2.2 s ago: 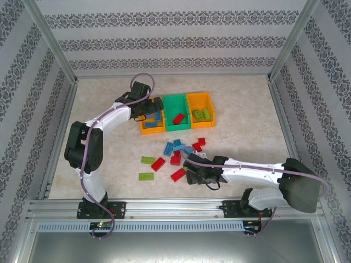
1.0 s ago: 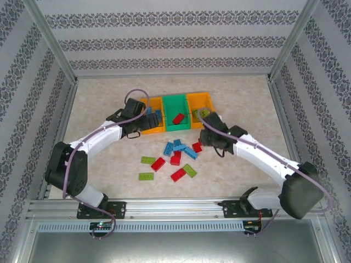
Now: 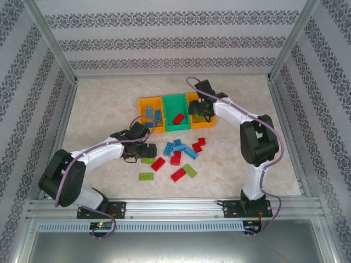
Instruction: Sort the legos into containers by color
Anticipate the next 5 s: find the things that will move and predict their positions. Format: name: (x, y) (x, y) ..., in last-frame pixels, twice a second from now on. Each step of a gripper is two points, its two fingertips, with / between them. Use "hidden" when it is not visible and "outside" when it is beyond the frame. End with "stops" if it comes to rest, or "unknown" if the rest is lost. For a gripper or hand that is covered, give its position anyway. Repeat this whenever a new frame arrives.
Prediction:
long red brick: (158, 164) (158, 164) hidden hidden hidden hidden hidden hidden (173, 112) hidden (174, 108)
robot's left gripper: (134, 154)/(152, 153) (139, 157)/(156, 157) (147, 160)/(162, 165) (148, 164)/(160, 169) (154, 165)/(164, 169) (159, 164)/(164, 166) (163, 128)/(168, 129) (171, 105)/(176, 105) (165, 108)/(182, 108) (158, 112)/(175, 112) (153, 120)/(170, 119)
robot's right gripper: (193, 110)/(205, 111) (188, 108)/(206, 110) (192, 110)/(210, 112) (196, 112)/(214, 114) (199, 114)/(216, 116) (200, 115)/(218, 118) (198, 131)/(217, 132) (194, 157)/(212, 155) (193, 159)/(209, 155) (187, 157)/(199, 154) (186, 157)/(192, 155)

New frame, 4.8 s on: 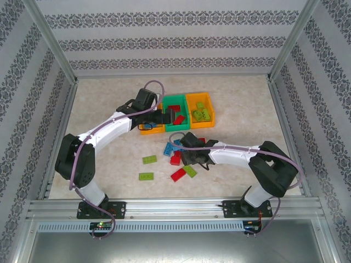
long green brick: (149, 159) (149, 159) (149, 159) (149, 159) (149, 159) (149, 159) (149, 159) (152, 156) (155, 152) hidden hidden
long blue brick: hidden hidden (156, 111) (151, 114) (148, 119) (148, 120) (148, 120) (148, 120) (148, 120) hidden hidden
robot's left gripper: (155, 118)/(172, 117) (148, 121)/(166, 120) (133, 138)/(151, 135) (132, 155)/(150, 151) (137, 160)/(156, 155) (140, 162)/(158, 158) (140, 162)/(156, 159) (142, 161)/(154, 160) (150, 155)/(161, 154) (177, 133)/(189, 133) (196, 111)/(207, 111)
robot's right gripper: (186, 158)/(195, 155) (187, 156)/(192, 154) (164, 124)/(168, 123) (151, 110)/(155, 110) (147, 110)/(158, 111) (157, 108)/(169, 108) (169, 108)/(181, 110) (183, 111)/(196, 114) (206, 119)/(220, 124) (216, 134)/(230, 139) (212, 144)/(224, 148)

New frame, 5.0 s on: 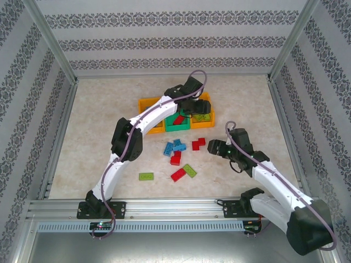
long green brick: (190, 170) (190, 170) hidden hidden hidden (190, 170) (190, 170) (190, 170) (193, 161) (198, 145) (203, 130)
robot's left gripper: (195, 111)/(207, 111) (191, 108)/(207, 106) (185, 111)/(202, 108) (172, 119)/(188, 115) (167, 125)/(183, 121) (167, 127)/(182, 123) (166, 128)/(182, 124) (165, 129)/(181, 125) (165, 131)/(180, 127) (160, 133)/(176, 128) (146, 139)/(163, 135)
robot's right gripper: (211, 145)/(223, 148) (197, 164)/(210, 162) (189, 169)/(202, 165) (184, 173)/(196, 167) (184, 174)/(196, 167) (188, 172)/(199, 166) (188, 181)/(199, 174) (188, 180)/(198, 173) (189, 177)/(197, 172) (191, 173)/(196, 170) (200, 138)/(206, 137)

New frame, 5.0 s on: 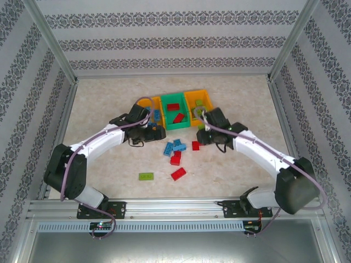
orange bin for blue bricks: (151, 115) (151, 115) (151, 115) (151, 115) (150, 115) (148, 115) (143, 116) (141, 126) stops
green bin: (175, 111) (175, 111) (175, 111) (175, 111) (174, 111) (172, 111) (167, 113) (166, 123) stops
orange bin for green bricks: (199, 108) (199, 108) (199, 108) (199, 108) (198, 108) (196, 108) (191, 111) (191, 119) stops
small green brick: (199, 102) (199, 102) hidden (199, 102) (197, 103) (196, 103) (192, 105) (191, 114) stops
long red brick: (173, 107) (173, 107) (173, 107) (173, 107) (172, 107) (171, 107) (166, 109) (165, 118) stops
long green brick: (198, 112) (198, 112) (198, 112) (198, 112) (197, 112) (195, 112) (190, 115) (190, 124) stops
long blue brick: (149, 119) (149, 119) (149, 119) (149, 119) (148, 119) (146, 119) (140, 120) (139, 130) stops
long green brick: (203, 130) (202, 106) hidden (201, 111) (200, 111) (198, 111) (194, 113) (194, 122) stops
robot's left gripper: (145, 139)/(163, 136) (134, 160)/(153, 159) (133, 171)/(153, 169) (135, 176)/(155, 174) (135, 178)/(154, 176) (135, 178)/(151, 176) (135, 178)/(149, 176) (136, 177)/(149, 176) (143, 171)/(155, 170) (172, 135)/(184, 135) (183, 110)/(194, 109)
robot's right gripper: (200, 137)/(206, 136) (201, 109)/(206, 109) (197, 105)/(205, 106) (199, 107)/(210, 107) (209, 106)/(219, 107) (206, 112)/(211, 112) (202, 117)/(205, 116) (202, 125)/(206, 125) (199, 129)/(210, 129) (203, 135)/(218, 136) (203, 149)/(217, 150)

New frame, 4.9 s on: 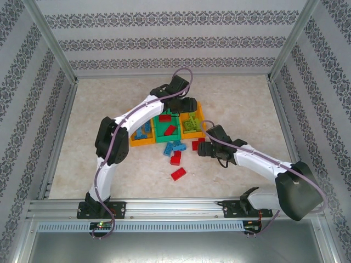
small red brick: (196, 146) hidden hidden hidden hidden hidden hidden (163, 124) stops
robot's left gripper: (183, 109)/(193, 108) (182, 111)/(198, 109) (177, 112)/(194, 111) (168, 119)/(186, 116) (161, 118)/(178, 115) (151, 120)/(168, 116) (134, 126)/(151, 120) (128, 133)/(146, 127) (135, 145)/(153, 143) (151, 152)/(169, 156) (155, 151)/(172, 155)
robot's right gripper: (202, 149)/(217, 150) (195, 152)/(209, 152) (191, 150)/(204, 149) (193, 148)/(200, 147) (193, 148)/(199, 148) (188, 151)/(194, 150) (167, 134)/(173, 133) (161, 121)/(172, 120) (165, 125)/(179, 124) (176, 129)/(191, 128) (179, 129)/(194, 129)

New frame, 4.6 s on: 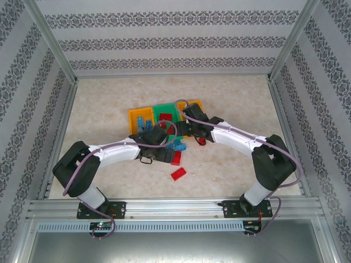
long blue brick: (168, 148) hidden hidden hidden hidden (145, 127) stops
robot's left gripper: (153, 152)/(170, 157) (156, 150)/(173, 154) (163, 151)/(169, 152) (157, 157)/(162, 158) (144, 139)/(151, 139) (136, 131)/(144, 131) (131, 125)/(149, 123) (125, 130)/(144, 127) (116, 138)/(135, 133) (113, 148)/(131, 141) (114, 149)/(132, 142)
robot's right gripper: (177, 129)/(191, 128) (180, 130)/(194, 130) (182, 131)/(197, 131) (179, 135)/(194, 134) (171, 147)/(188, 144) (170, 150)/(187, 147) (173, 149)/(185, 147) (170, 149)/(182, 146) (154, 135)/(166, 132) (139, 116)/(150, 115) (133, 117)/(150, 115)

